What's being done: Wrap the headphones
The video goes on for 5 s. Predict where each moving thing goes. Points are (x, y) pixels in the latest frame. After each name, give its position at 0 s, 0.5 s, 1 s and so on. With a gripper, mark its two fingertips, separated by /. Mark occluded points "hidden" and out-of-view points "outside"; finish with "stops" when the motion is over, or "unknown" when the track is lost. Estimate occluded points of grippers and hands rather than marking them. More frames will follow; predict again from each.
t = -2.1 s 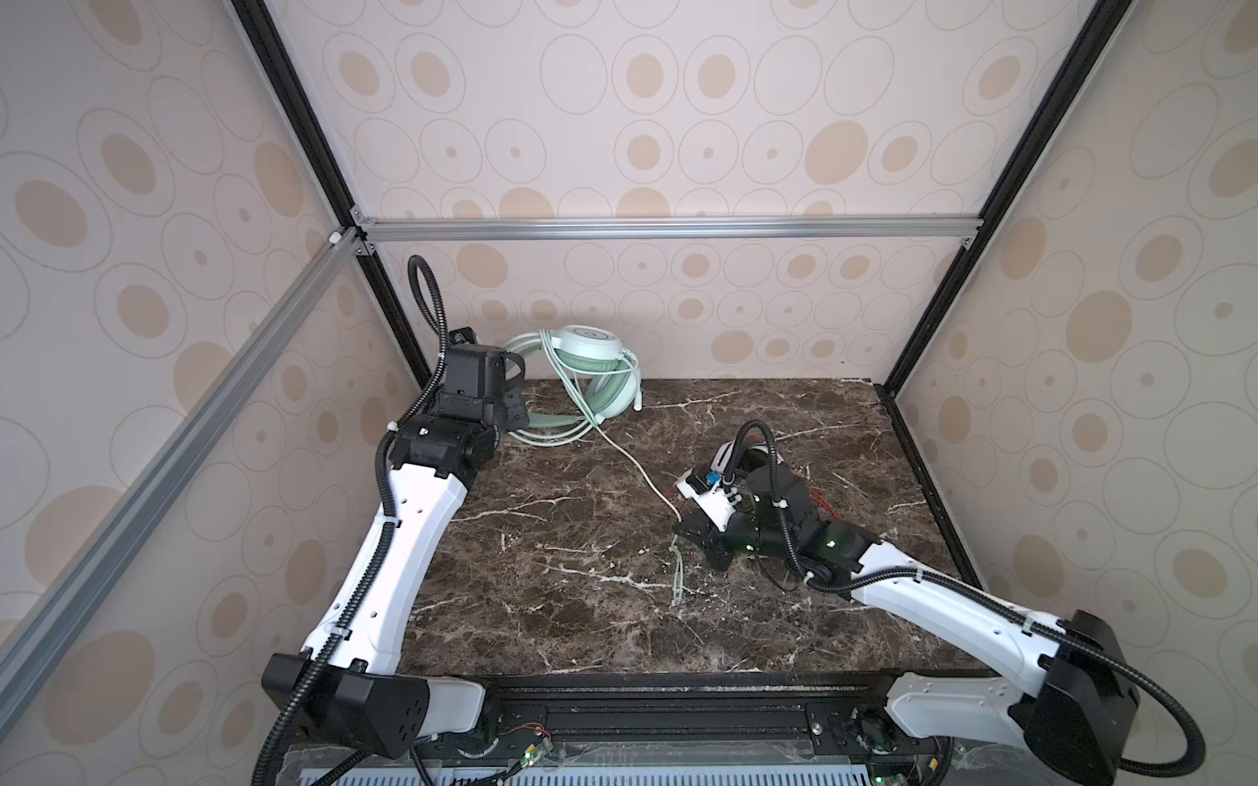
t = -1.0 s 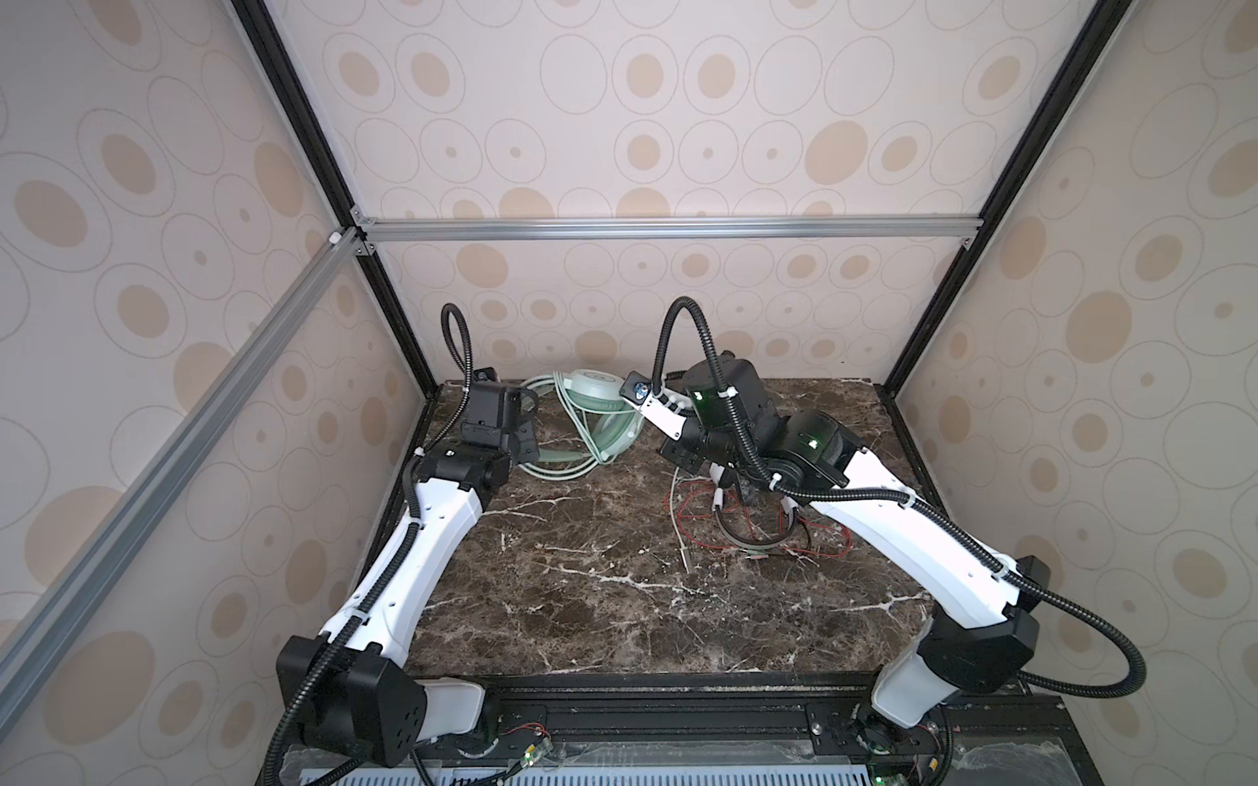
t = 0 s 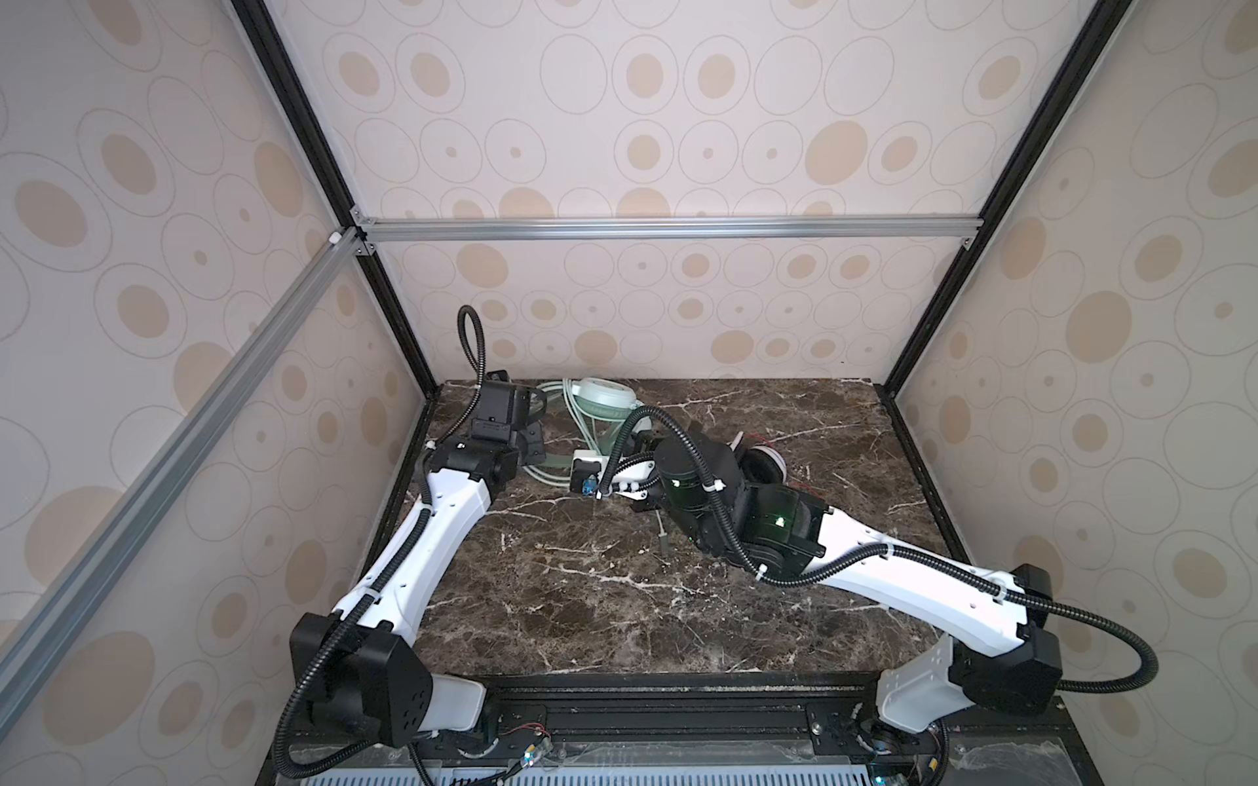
mint green headphones: (586, 430) (608, 440) (629, 450) (647, 459) (647, 464) (647, 465) (647, 466) (645, 470) (645, 457) (646, 439) (638, 422)
robot's left gripper: (515, 439)/(518, 438) (539, 439)/(542, 439) (577, 445)/(580, 446) (578, 444)/(581, 445) (580, 449)/(583, 450) (579, 450)/(583, 451) (581, 451)/(584, 452) (581, 451)/(584, 452) (579, 453)/(582, 454) (583, 446)/(587, 446) (573, 430)/(576, 429)
robot's right gripper: (627, 435)/(627, 432) (640, 418)/(641, 416) (655, 396)/(656, 393) (637, 400)/(638, 397) (638, 406)/(639, 400) (637, 404)/(640, 396) (635, 404)/(638, 397) (651, 408)/(665, 390) (688, 454)/(705, 440) (704, 496)/(722, 484) (688, 509)/(703, 498)

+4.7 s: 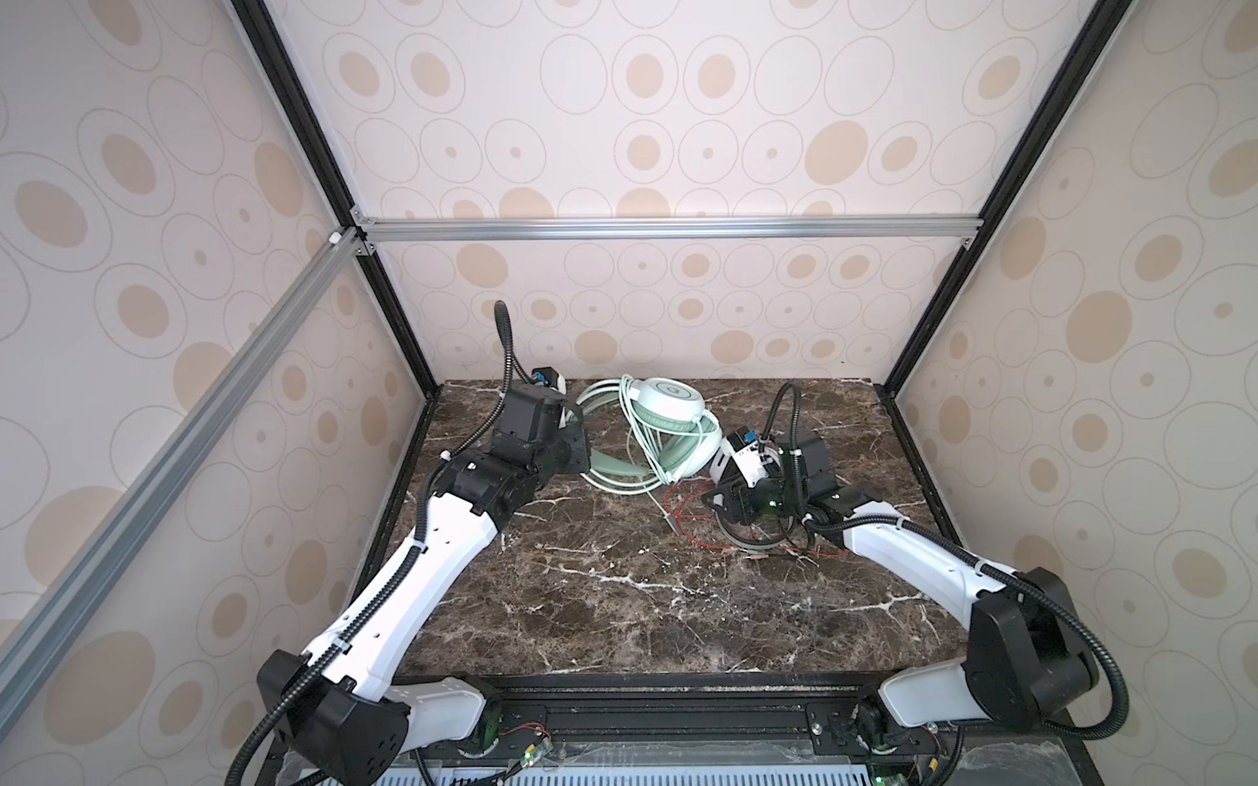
mint green headphones: (647, 432) (633, 415) (641, 417) (641, 418) (641, 419) (641, 419) (641, 419) (639, 419) (622, 412) (592, 408) (568, 405)
robot's left gripper: (577, 437)/(580, 437) (567, 430)/(570, 430) (574, 431)/(577, 430) (576, 431)/(579, 431) (576, 432)/(579, 431) (577, 432)/(580, 431) (577, 432)/(581, 431) (577, 432)/(580, 431) (552, 430)/(556, 429) (517, 433)/(520, 431) (496, 438)/(499, 436)
robot's right gripper: (702, 499)/(718, 488) (667, 522)/(680, 509) (619, 521)/(632, 505) (599, 521)/(603, 515) (597, 521)/(603, 510) (612, 531)/(627, 513) (600, 521)/(615, 503) (601, 521)/(606, 514) (636, 538)/(638, 535) (684, 507)/(688, 505) (716, 493)/(720, 490)

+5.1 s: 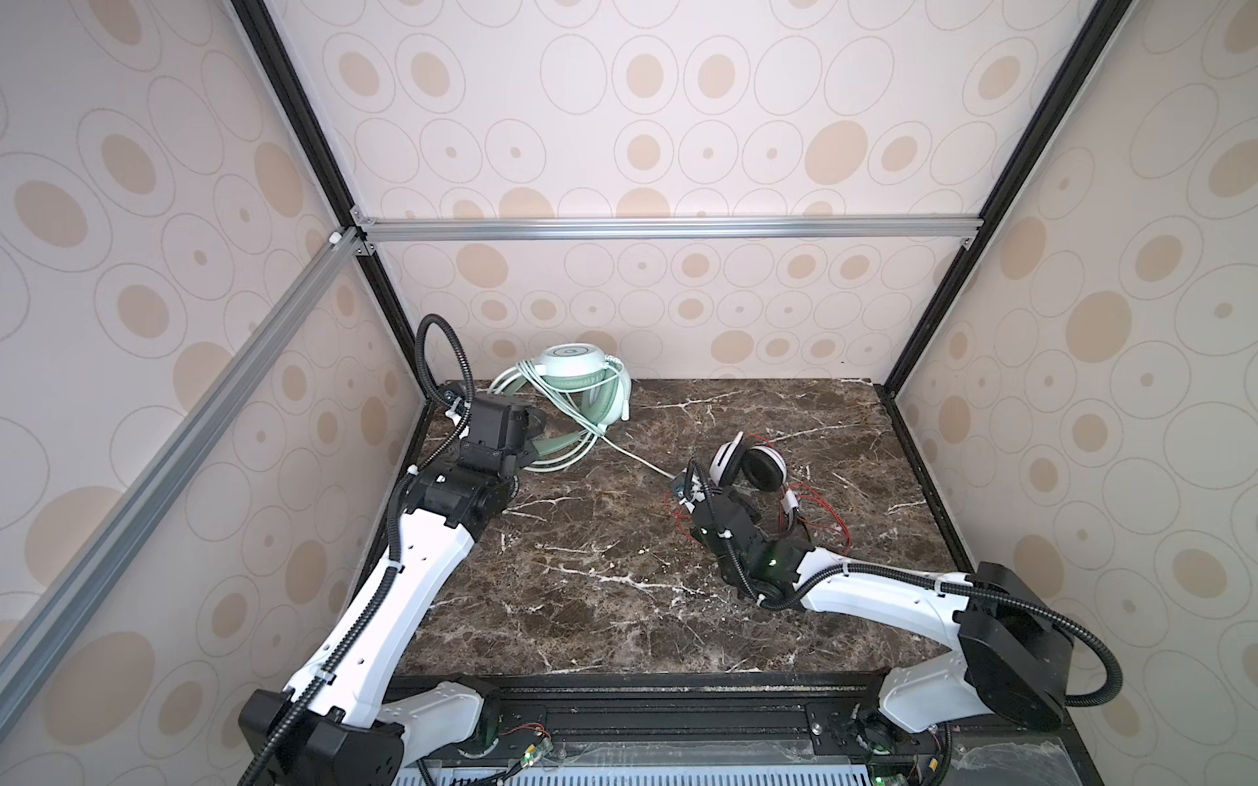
mint green headphones: (564, 405) (590, 422) (616, 463) (639, 500) (656, 539) (663, 565) (667, 584) (664, 599) (665, 609) (667, 619) (661, 583)
robot's left gripper: (494, 440)/(498, 438) (513, 443)/(516, 441) (544, 454)/(548, 455) (586, 469)/(589, 470) (591, 482)/(594, 484) (614, 506)/(616, 509) (624, 516)/(626, 519) (626, 528)/(628, 531) (631, 549)/(632, 552) (639, 554)/(640, 557) (629, 545)/(630, 548)
robot's right gripper: (713, 493)/(716, 490) (682, 475)/(684, 471) (682, 479)/(683, 474) (686, 514)/(686, 508) (708, 518)/(708, 511) (720, 548)/(719, 542) (726, 542)/(725, 536) (720, 551)/(719, 546) (716, 569)/(715, 564) (713, 558)/(713, 537) (730, 550)/(737, 527)

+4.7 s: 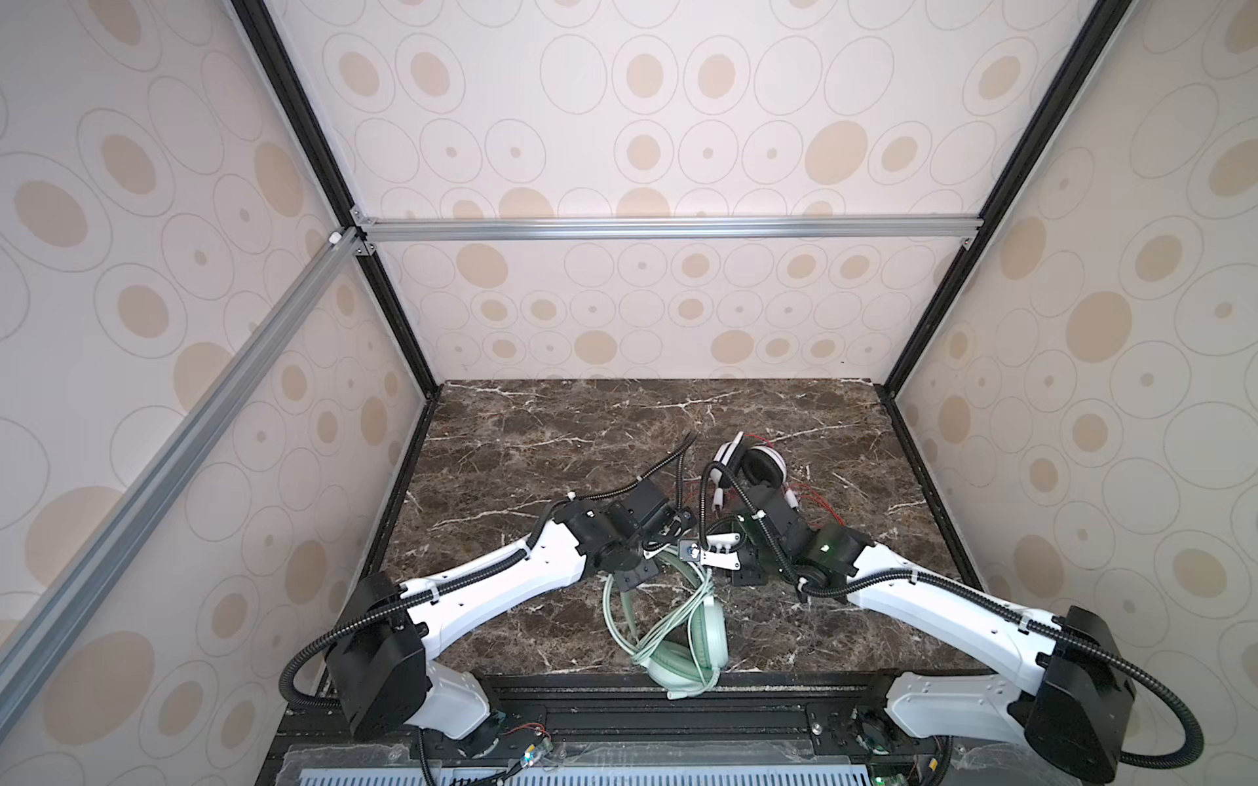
mint green headphones: (668, 623) (656, 557) (644, 490) (598, 451) (557, 437) stops
black and white headphones with red cable: (755, 493) (755, 493) (755, 493) (755, 493) (755, 493) (755, 493) (755, 493) (753, 493) (746, 493) (739, 493) (730, 504)
robot's left gripper: (637, 554)/(638, 557) (623, 534)/(625, 537) (604, 477)/(606, 478) (538, 451)/(541, 451) (515, 461)/(517, 460) (508, 463)/(521, 455) (495, 456)/(532, 434) (586, 410)/(629, 408) (615, 425)/(655, 425) (612, 427)/(653, 427) (604, 426)/(648, 427)
robot's right gripper: (716, 557)/(716, 534) (743, 530)/(758, 511) (739, 497)/(768, 487) (740, 502)/(769, 494) (738, 505)/(766, 497) (739, 506)/(767, 497) (746, 503)/(776, 494) (788, 467)/(824, 472) (755, 467)/(788, 464) (766, 468)/(782, 468) (768, 509)/(785, 519)

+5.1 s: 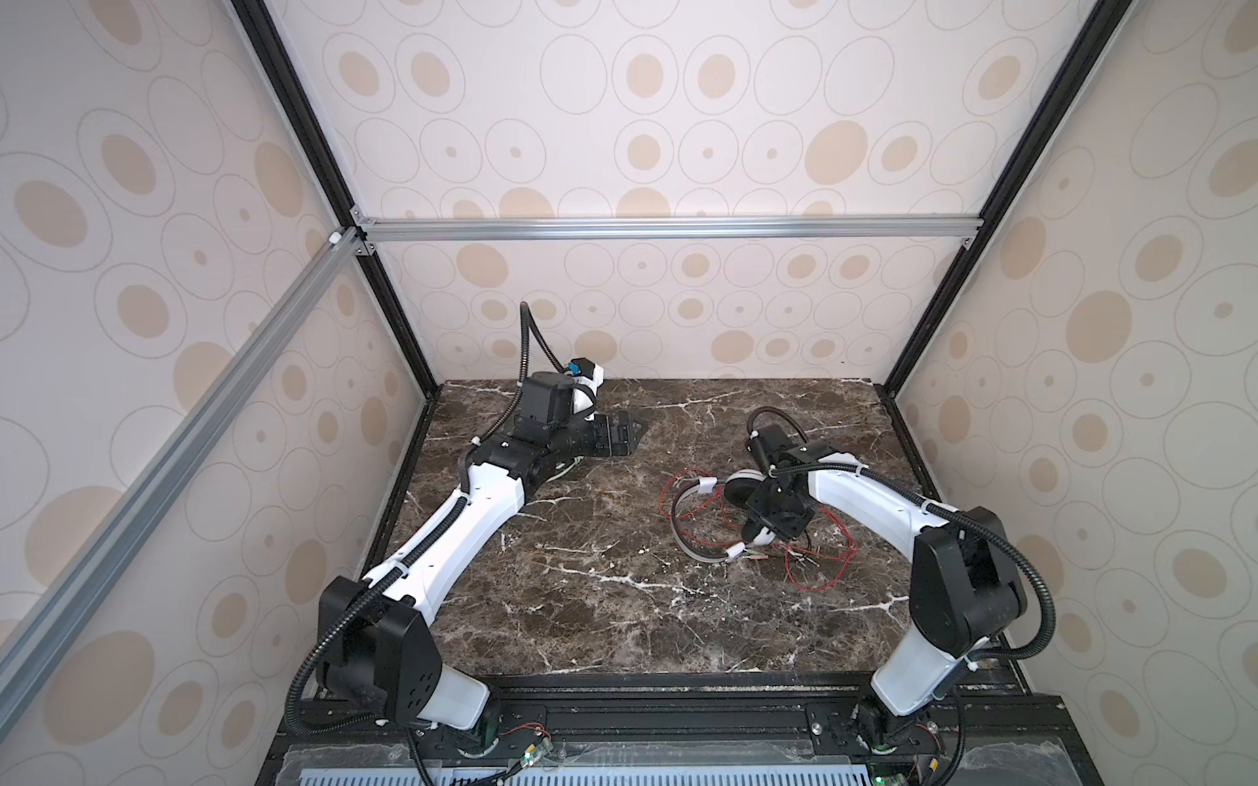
black and white headphones with red cable: (727, 515) (711, 523) (708, 525) (708, 525) (709, 526) (710, 527) (710, 528) (709, 524) (703, 492) (698, 476) (693, 478)
robot's left gripper: (603, 425)/(647, 426) (594, 424)/(640, 424) (597, 423)/(642, 422) (601, 423)/(645, 422) (603, 424)/(647, 423) (604, 424)/(648, 423) (604, 424)/(648, 423) (605, 424)/(648, 423) (606, 446)/(646, 440) (630, 481)/(671, 481) (621, 490)/(659, 491)
robot's right gripper: (758, 522)/(777, 536) (751, 471)/(787, 509) (729, 489)/(768, 514) (716, 486)/(753, 486) (720, 490)/(752, 472) (714, 482)/(721, 453) (724, 506)/(724, 477) (722, 496)/(724, 481) (725, 469)/(735, 451) (717, 445)/(729, 430) (712, 453)/(723, 439)

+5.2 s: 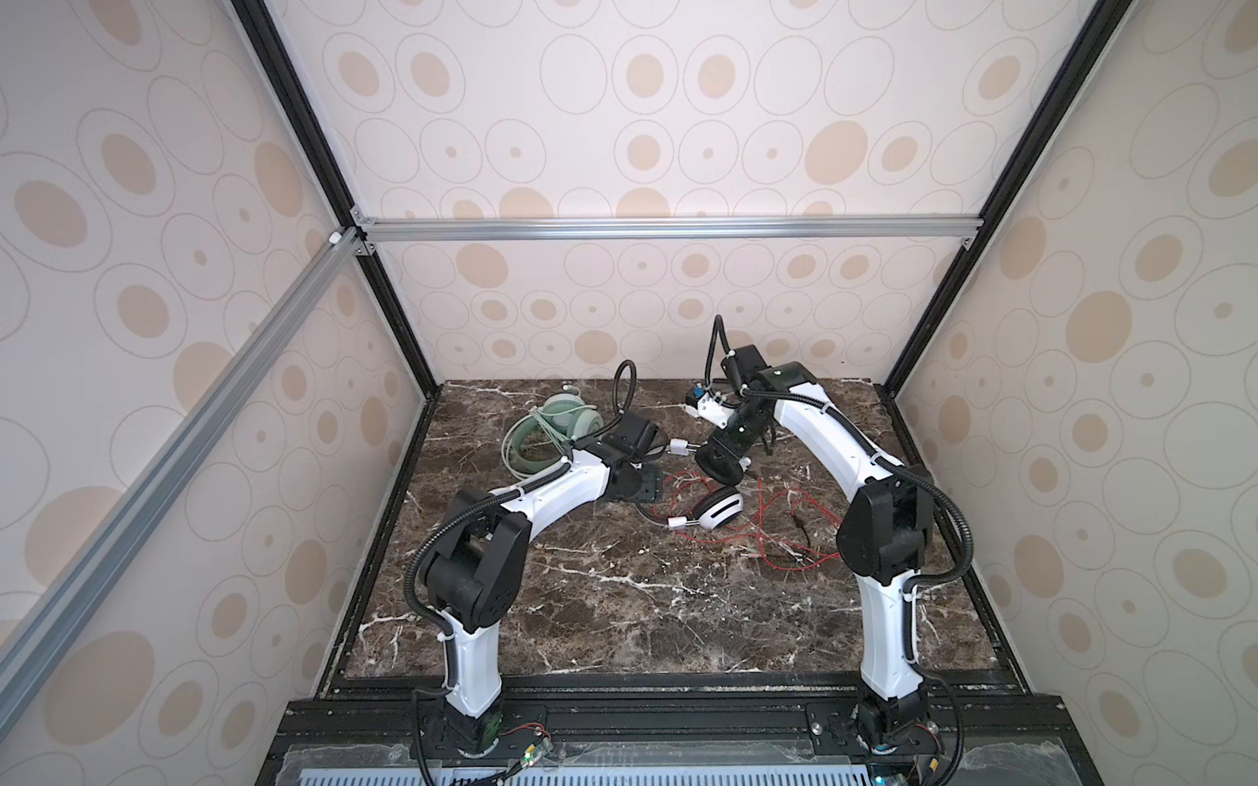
black and white headphones with red cable: (692, 483) (690, 479) (686, 479) (683, 480) (675, 467) (664, 448) (646, 429) (622, 413) (597, 400) (572, 387) (573, 373)
robot's left gripper: (619, 489)/(655, 489) (627, 488)/(653, 488) (631, 487)/(645, 486) (629, 484)/(632, 484) (622, 474)/(625, 474) (590, 449)/(594, 448) (597, 459)/(601, 457) (539, 440)/(542, 437) (516, 435)/(519, 432) (515, 433)/(518, 430) (514, 419)/(516, 416)
robot's right gripper: (713, 460)/(724, 447) (713, 454)/(724, 441) (714, 448)/(725, 435) (706, 455)/(722, 435) (731, 442)/(766, 429) (757, 486)/(786, 501) (744, 513)/(779, 508) (749, 510)/(782, 498) (730, 529)/(757, 517) (714, 492)/(743, 478) (686, 496)/(706, 481)

